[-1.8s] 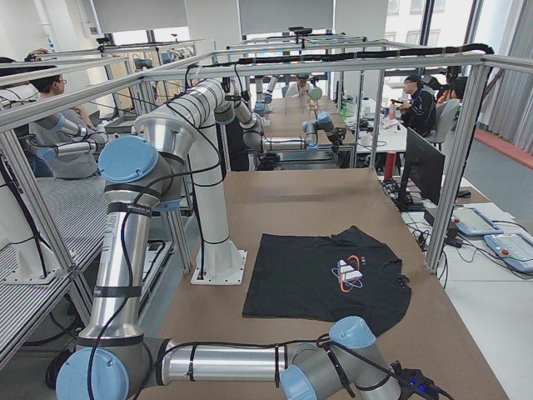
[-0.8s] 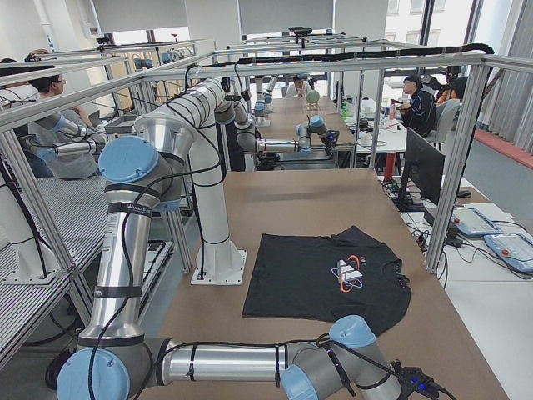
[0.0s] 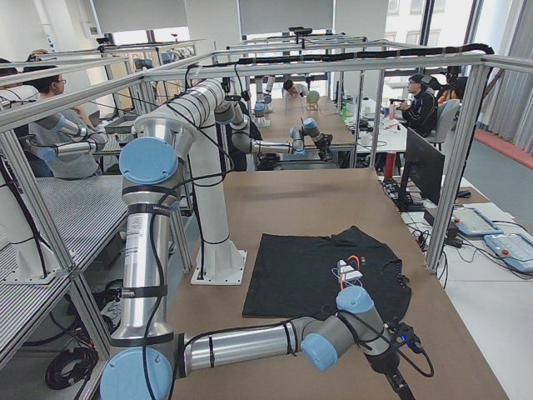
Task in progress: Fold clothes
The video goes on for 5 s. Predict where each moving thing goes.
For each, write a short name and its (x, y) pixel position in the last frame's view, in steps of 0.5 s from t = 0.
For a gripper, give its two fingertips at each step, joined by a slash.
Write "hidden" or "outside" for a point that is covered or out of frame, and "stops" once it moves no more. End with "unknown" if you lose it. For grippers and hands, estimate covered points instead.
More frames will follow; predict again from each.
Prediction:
left gripper: (410, 398)/(415, 398) (378, 360)/(383, 359) (367, 355)/(372, 354) (361, 353)/(366, 353) (360, 353)/(364, 353) (358, 335)/(362, 335) (355, 308)/(359, 308) (356, 297)/(360, 297) (357, 293)/(361, 293) (350, 294)/(354, 293) (343, 295)/(348, 294)
right gripper: (323, 162)/(327, 161) (323, 162)/(327, 161) (323, 162)/(327, 161) (323, 162)/(327, 161) (323, 162)/(327, 161) (323, 162)/(327, 161) (323, 162)/(327, 161) (323, 162)/(327, 161) (324, 163)/(328, 162) (335, 177)/(339, 176) (344, 191)/(348, 190)

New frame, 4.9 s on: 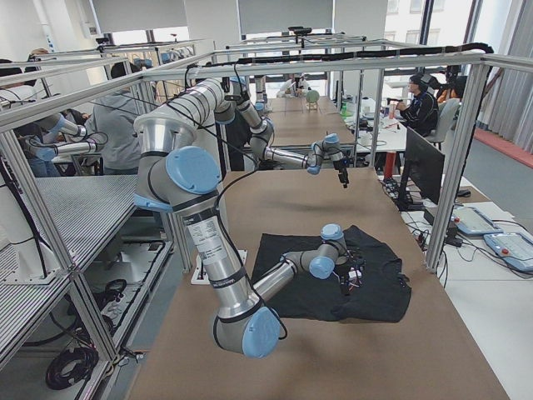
left gripper: (344, 295)/(349, 294) (340, 296)/(345, 295) (336, 296)/(341, 295) (334, 297)/(339, 296) (334, 299)/(338, 298) (334, 300)/(338, 300) (334, 303)/(338, 303) (335, 304)/(339, 304) (324, 303)/(329, 303) (312, 303)/(317, 302) (274, 311)/(279, 310)
right gripper: (344, 188)/(347, 188) (346, 203)/(350, 202) (348, 217)/(352, 217) (351, 226)/(354, 225) (353, 223)/(355, 222) (355, 221)/(357, 220) (354, 230)/(356, 229) (360, 243)/(362, 242) (343, 242)/(346, 241) (322, 239)/(326, 238) (311, 238)/(314, 237)

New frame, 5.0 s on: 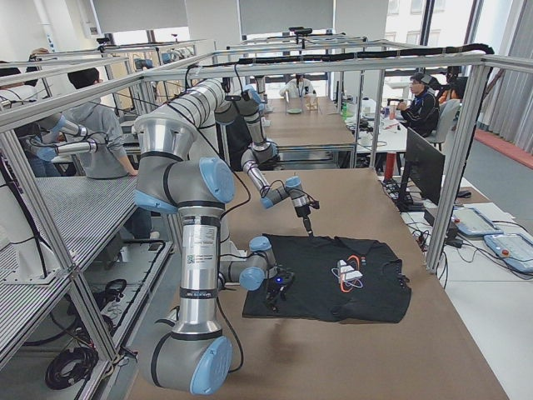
left gripper: (272, 312)/(277, 310) (253, 314)/(258, 312) (243, 315)/(248, 314) (242, 316)/(246, 315) (243, 312)/(246, 312) (243, 309)/(246, 308) (243, 308)/(247, 307) (243, 308)/(247, 307) (243, 308)/(246, 307) (242, 308)/(245, 307) (251, 301)/(254, 300)
right gripper: (311, 238)/(314, 237) (309, 238)/(313, 237) (309, 238)/(312, 237) (309, 238)/(312, 237) (292, 237)/(295, 236) (272, 236)/(276, 235) (266, 235)/(269, 234) (264, 235)/(266, 234) (261, 234)/(264, 233) (257, 228)/(259, 227) (265, 227)/(267, 227)

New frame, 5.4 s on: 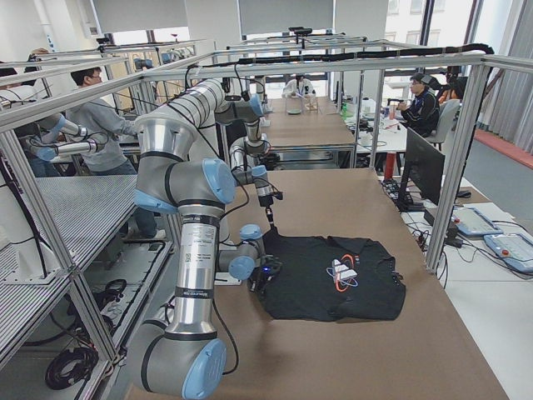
black printed t-shirt: (331, 277) (343, 276) (353, 274) (357, 274) (359, 276) (361, 279) (361, 279) (361, 279) (358, 280) (337, 284) (315, 288)
left gripper: (258, 295)/(261, 294) (305, 292)/(309, 292) (350, 290)/(354, 290) (369, 295)/(373, 295) (383, 299)/(387, 299) (387, 302)/(393, 300) (372, 305)/(378, 303) (345, 312)/(350, 310) (318, 317)/(322, 315) (290, 301)/(294, 299) (269, 287)/(272, 285)
right gripper: (272, 227)/(274, 227) (299, 218)/(301, 217) (326, 210)/(328, 209) (346, 214)/(349, 213) (361, 218)/(364, 217) (368, 221)/(371, 219) (368, 223)/(371, 223) (368, 224)/(371, 223) (367, 224)/(371, 223) stops

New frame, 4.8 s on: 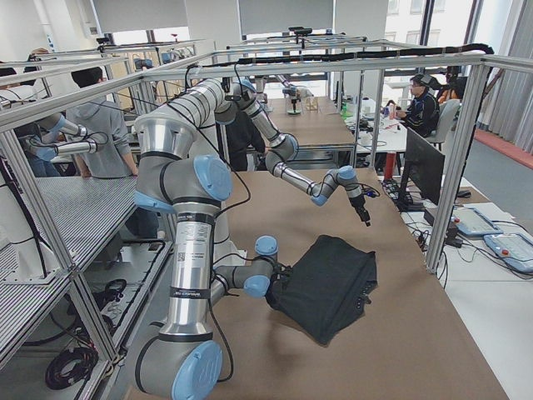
black printed t-shirt: (326, 286) (301, 291) (301, 291) (301, 291) (308, 286) (318, 279) (328, 272) (334, 270) (336, 271) stops
left gripper: (274, 292)/(277, 290) (262, 281)/(266, 278) (263, 279)/(267, 277) (264, 280)/(267, 277) (266, 278)/(269, 276) (269, 275)/(273, 273) (273, 272)/(276, 270) (275, 273)/(279, 271) (278, 277)/(281, 275) (280, 281)/(284, 279) (283, 281)/(287, 279)
right gripper: (367, 226)/(371, 225) (360, 230)/(363, 228) (327, 239)/(330, 237) (314, 243)/(318, 241) (323, 242)/(327, 240) (344, 238)/(347, 237) (365, 234)/(368, 233) (377, 232)/(380, 231) (381, 232)/(384, 230) stops

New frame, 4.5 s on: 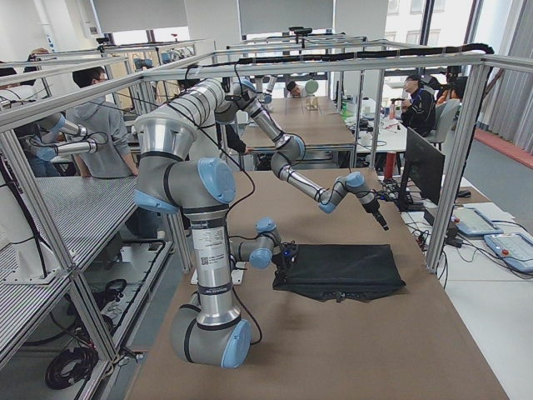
black printed t-shirt: (338, 272) (338, 272) (338, 272) (338, 272) (336, 273) (330, 275) (324, 277) stops
left gripper: (281, 281)/(284, 279) (283, 280)/(287, 278) (286, 280)/(290, 278) (286, 280)/(289, 277) (282, 280)/(285, 279) (275, 283)/(278, 281) (268, 285)/(271, 284) (265, 284)/(269, 282) (262, 286)/(267, 283) (259, 290)/(264, 288) (259, 291)/(263, 289)
right gripper: (385, 231)/(388, 229) (383, 232)/(386, 230) (381, 233)/(385, 231) (380, 234)/(384, 232) (379, 234)/(382, 233) (378, 235)/(381, 233) (376, 235)/(379, 233) stops

